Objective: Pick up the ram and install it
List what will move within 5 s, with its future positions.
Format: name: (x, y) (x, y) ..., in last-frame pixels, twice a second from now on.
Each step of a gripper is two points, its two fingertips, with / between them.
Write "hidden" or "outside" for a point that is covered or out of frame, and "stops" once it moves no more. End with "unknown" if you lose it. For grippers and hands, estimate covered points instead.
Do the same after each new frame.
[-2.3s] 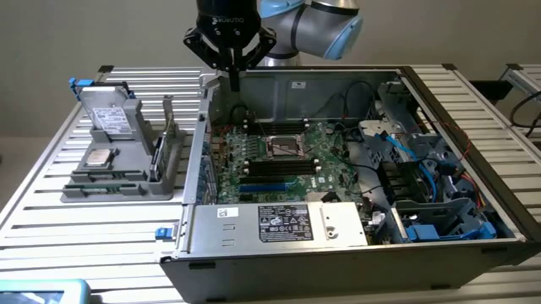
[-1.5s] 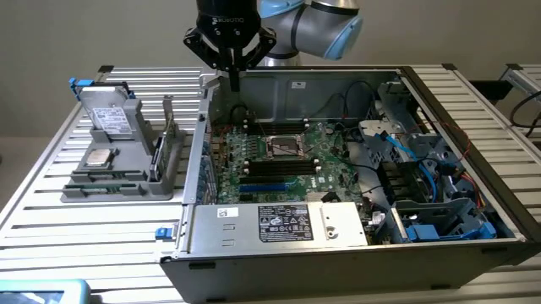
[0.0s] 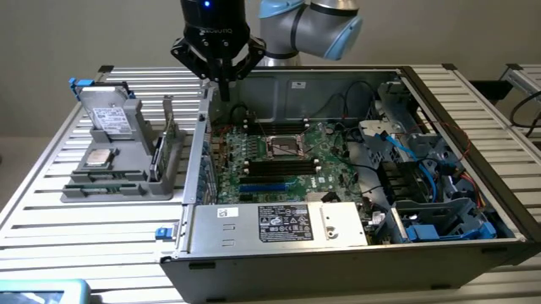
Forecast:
gripper: (227, 98)/(227, 98) (214, 102)/(214, 102) (200, 104)/(199, 104) (185, 106)/(185, 106) (170, 109)/(170, 109) (158, 115)/(158, 115) (149, 122)/(149, 122) (137, 126)/(137, 126) (124, 131)/(123, 131) (110, 134)/(110, 134) (103, 137)/(103, 137)

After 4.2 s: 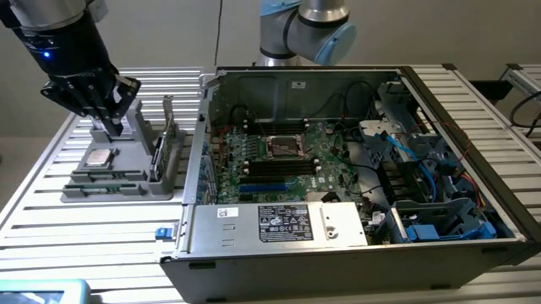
gripper: (118, 132)/(118, 132) (107, 135)/(106, 135) (102, 138)/(101, 138) (100, 138)/(99, 138) (99, 136)/(98, 136) (101, 135)/(101, 135) stops

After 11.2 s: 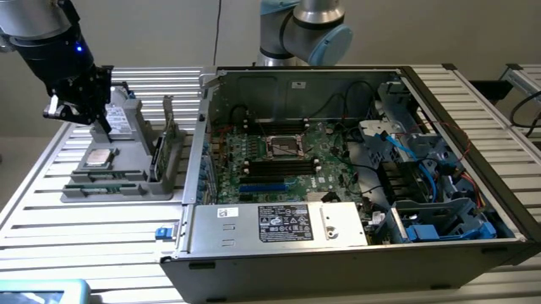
gripper: (104, 132)/(104, 132) (104, 132)/(104, 132) (104, 132)/(104, 132) (104, 132)/(104, 132) (104, 132)/(104, 132) (104, 129)/(100, 136) (98, 131)/(92, 142) (96, 136)/(91, 147) (98, 141)/(92, 152) (99, 147)/(93, 158) (99, 155)/(93, 167)

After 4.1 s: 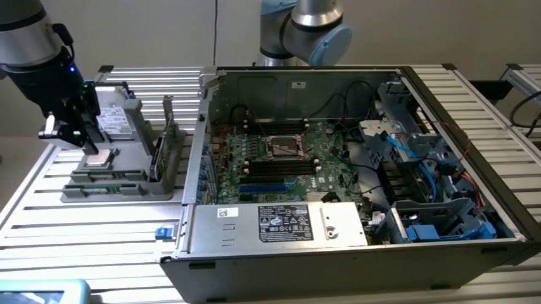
gripper: (98, 142)/(92, 153) (99, 148)/(93, 160) (99, 156)/(93, 168) (101, 160)/(95, 172) (103, 163)/(98, 175) (106, 167)/(101, 179) (108, 170)/(103, 182) (110, 173)/(105, 185) (111, 176)/(106, 188) stops

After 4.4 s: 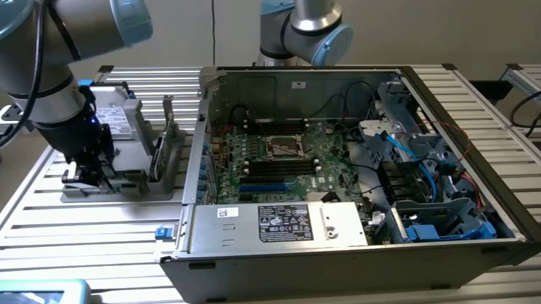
green RAM stick: (102, 189) (102, 189) (102, 189) (102, 189) (102, 189) (99, 185) (94, 178) (89, 172) (84, 164) (79, 156) (76, 147)
gripper: (111, 178)/(106, 189) (111, 179)/(107, 191) (111, 181)/(107, 192) (112, 182)/(107, 193) (112, 183)/(108, 193) (109, 185)/(109, 187) (104, 179)/(104, 180) (100, 171)/(99, 172) (94, 163)/(94, 164) (89, 154)/(88, 155) (85, 145)/(85, 146)

